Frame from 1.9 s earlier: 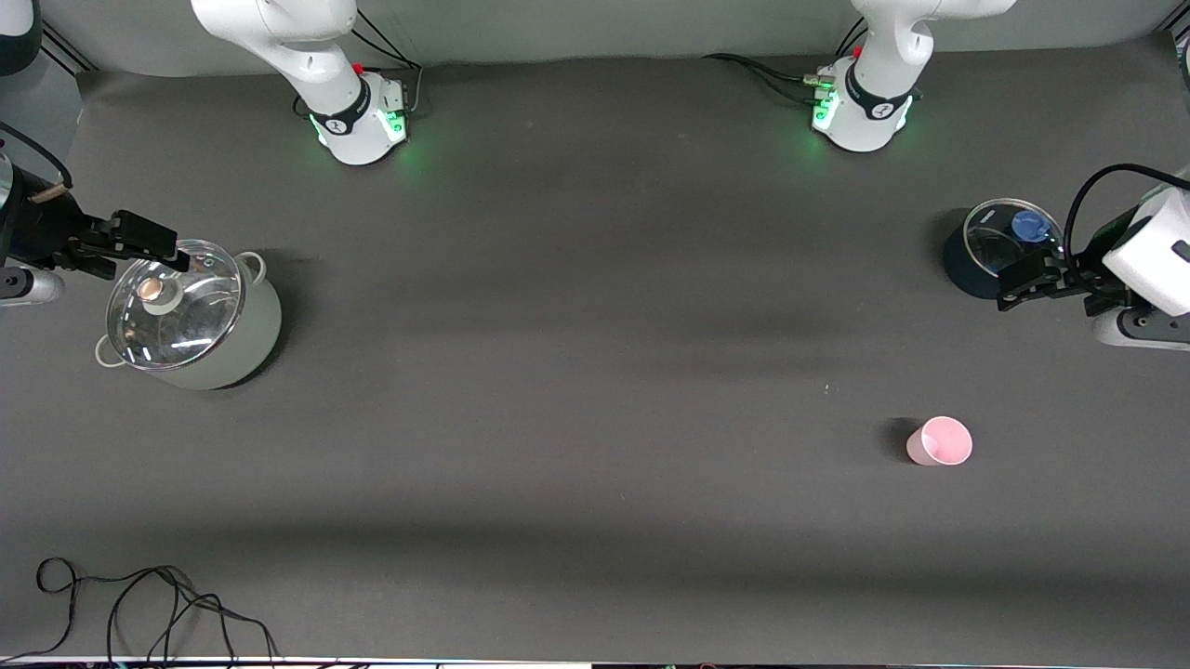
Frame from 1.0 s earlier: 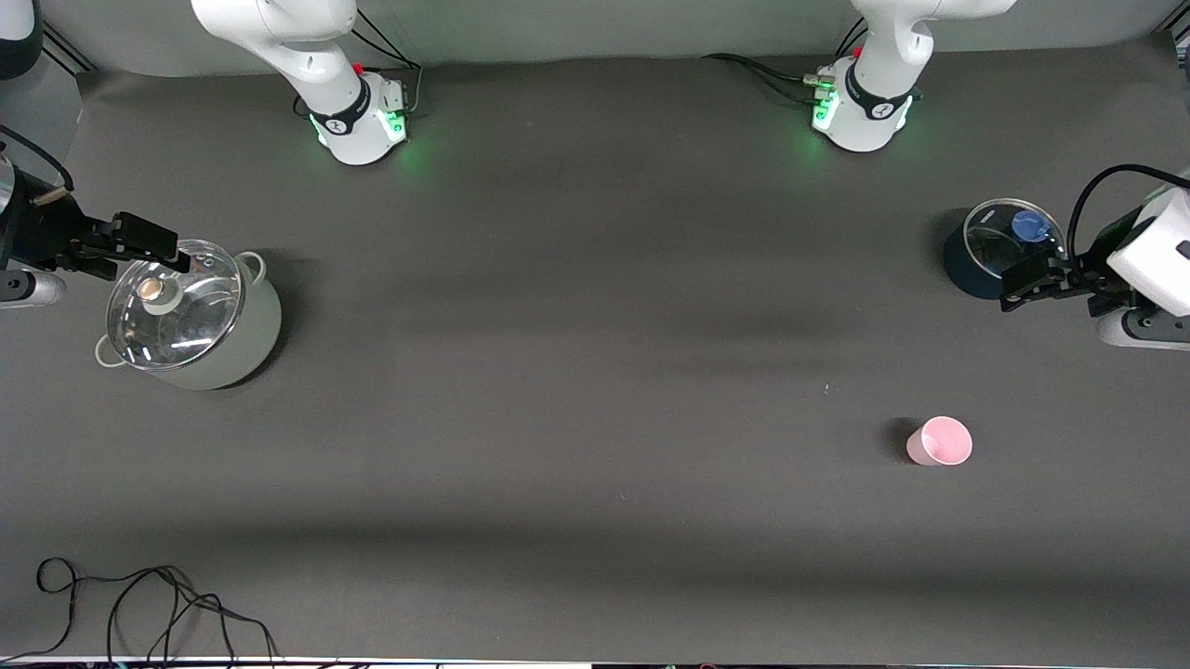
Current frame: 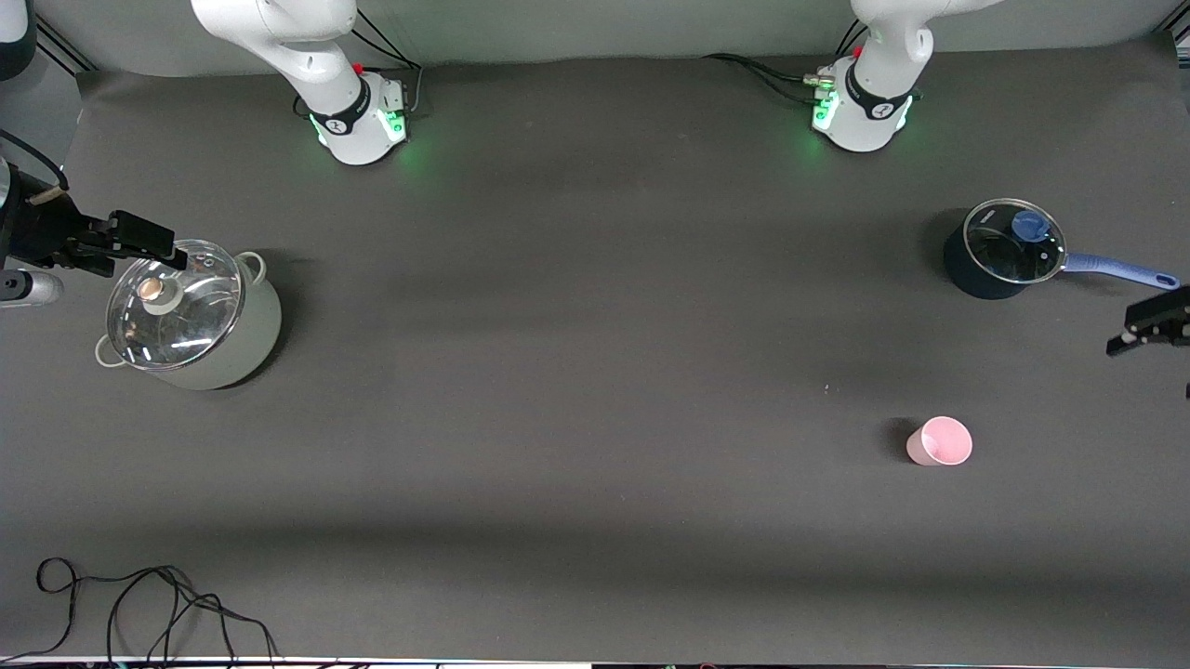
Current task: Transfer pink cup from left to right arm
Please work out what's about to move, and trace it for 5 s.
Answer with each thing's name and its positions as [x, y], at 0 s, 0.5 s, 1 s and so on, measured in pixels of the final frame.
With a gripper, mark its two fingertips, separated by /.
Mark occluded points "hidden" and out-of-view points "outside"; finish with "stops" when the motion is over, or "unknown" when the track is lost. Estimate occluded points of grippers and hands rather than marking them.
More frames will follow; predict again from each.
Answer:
pink cup: [939, 442] [939, 442] [939, 442] [939, 442] [939, 442] [939, 442] [936, 441] [928, 444] [923, 450] [914, 457] [911, 459]
robot's left gripper: [1111, 349]/[1186, 389] [1119, 403]/[1176, 454] [1042, 417]/[1077, 467] [1002, 401]/[1033, 449] [956, 392]/[983, 439] [923, 411]/[951, 457] [915, 418]/[943, 461] [918, 432]/[934, 456] [917, 433]/[936, 461] [903, 444]/[923, 473] [888, 438]/[920, 482]

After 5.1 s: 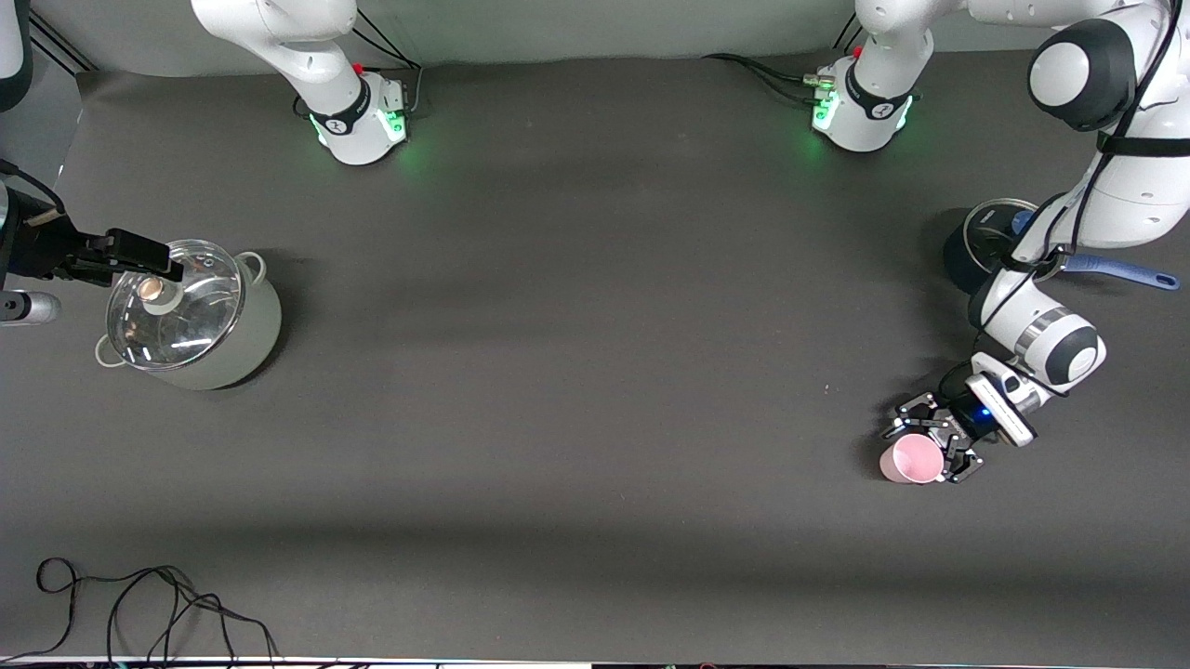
pink cup: [911, 459] [911, 461] [922, 465] [756, 372] [669, 313] [611, 265] [608, 264] [617, 271] stops
robot's left gripper: [886, 440]/[918, 483] [886, 454]/[910, 486] [903, 463]/[932, 501] [737, 376]/[771, 414] [598, 265]/[631, 301] [583, 256]/[617, 294] [587, 260]/[621, 300] [594, 267]/[629, 306] stops
robot's right gripper: [114, 279]/[179, 275] [114, 279]/[179, 275] [114, 279]/[179, 275] [113, 279]/[178, 275] [135, 274]/[193, 278] [212, 242]/[253, 276] [321, 195]/[344, 250] [445, 215]/[473, 271] [516, 233]/[551, 281] [566, 237]/[602, 282] [592, 250]/[625, 287]

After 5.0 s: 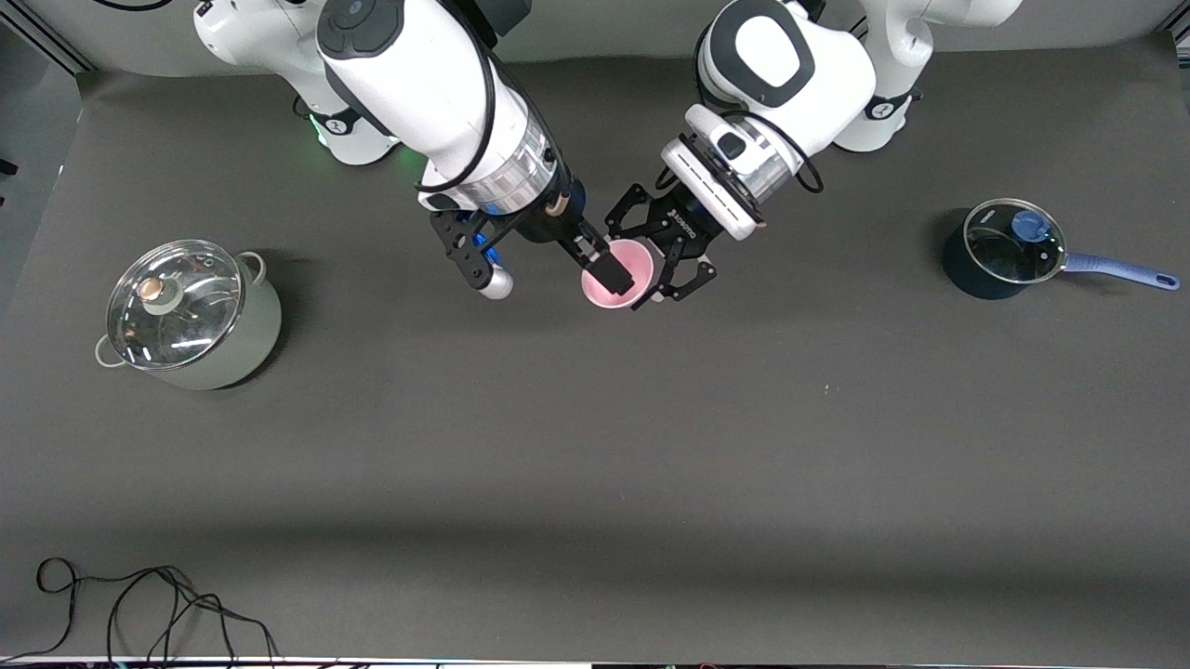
pink cup: [617, 271] [625, 279] [627, 282] [627, 285] [627, 288] [621, 302] [614, 318] [535, 339] [446, 361] [358, 383] [343, 393]
robot's left gripper: [595, 268]/[629, 307] [599, 273]/[634, 311] [604, 278]/[639, 316] [604, 278]/[639, 316] [601, 266]/[650, 319] [609, 273]/[659, 326] [625, 284]/[676, 337] [644, 268]/[692, 319] [723, 296]/[768, 348] [854, 302]/[878, 358] [963, 267]/[1001, 309]
robot's right gripper: [590, 248]/[625, 287] [598, 263]/[615, 283] [602, 270]/[605, 274] [602, 270]/[605, 274] [604, 271]/[607, 274] [604, 274]/[606, 276] [591, 298]/[593, 300] [537, 343]/[540, 344] [419, 374]/[422, 374] [327, 382]/[330, 383] [315, 393]/[317, 393]

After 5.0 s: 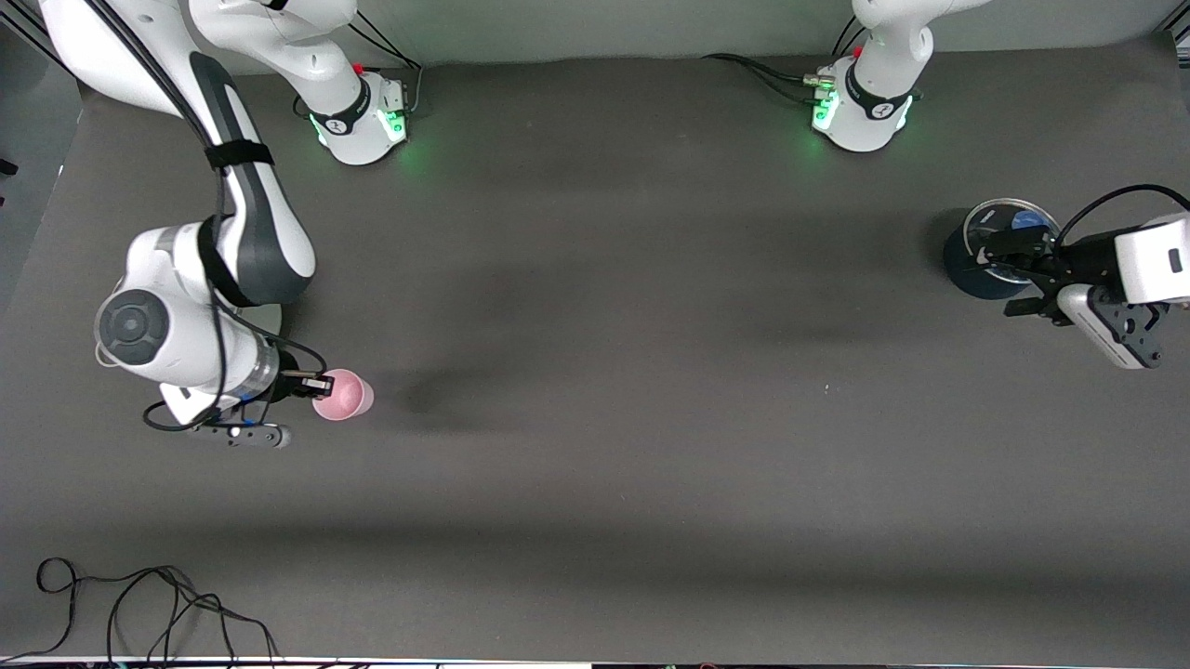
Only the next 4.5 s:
robot's left gripper: [964, 267]/[1004, 307] [1018, 261]/[1084, 286] [1018, 268]/[1095, 270] [1013, 274]/[1093, 274] [1008, 268]/[1088, 273] [1001, 266]/[1080, 272] [1003, 266]/[1083, 272] [1001, 267]/[1080, 274] [1007, 276]/[1087, 283] [1005, 280]/[1086, 288]
robot's right gripper: [317, 393]/[319, 394] [319, 393]/[321, 393] [308, 389]/[317, 390] [265, 378]/[308, 382] [175, 319]/[233, 325] [102, 267]/[170, 273] [104, 265]/[173, 272] [99, 264]/[167, 273] [99, 268]/[169, 273] [72, 281]/[145, 285]

